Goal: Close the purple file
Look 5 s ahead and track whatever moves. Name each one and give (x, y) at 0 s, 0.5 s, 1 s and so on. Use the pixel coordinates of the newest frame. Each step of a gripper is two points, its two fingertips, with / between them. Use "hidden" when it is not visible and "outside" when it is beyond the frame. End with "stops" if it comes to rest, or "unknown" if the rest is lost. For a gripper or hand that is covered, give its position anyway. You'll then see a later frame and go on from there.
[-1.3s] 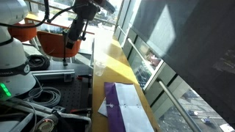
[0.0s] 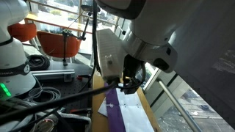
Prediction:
purple file: (127, 109) (127, 109) (127, 109) (127, 109) (127, 109) (127, 109) (127, 108) (127, 105) (127, 103) (129, 103) (132, 104)
gripper: (122, 90)/(117, 71) (144, 99)/(139, 82) (151, 118)/(147, 99) outside/(149, 118) outside/(147, 131) outside/(147, 128) outside/(146, 129) outside/(145, 131) (149, 129)/(149, 128) (158, 109)/(158, 109) (162, 97)/(162, 97)

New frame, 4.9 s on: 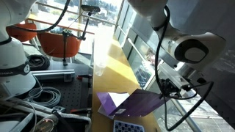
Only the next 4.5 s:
purple file: (130, 104) (135, 105) (132, 106) (128, 108) (126, 109) (125, 110) (123, 110) (121, 110) stops
gripper: (161, 99)/(160, 99) (165, 90)/(165, 90) (153, 87)/(153, 87) (147, 92)/(147, 92) (147, 96)/(146, 96) (149, 98)/(145, 95) (151, 90)/(142, 84) (157, 86)/(146, 78) (138, 84)/(133, 72) (123, 76)/(120, 64)

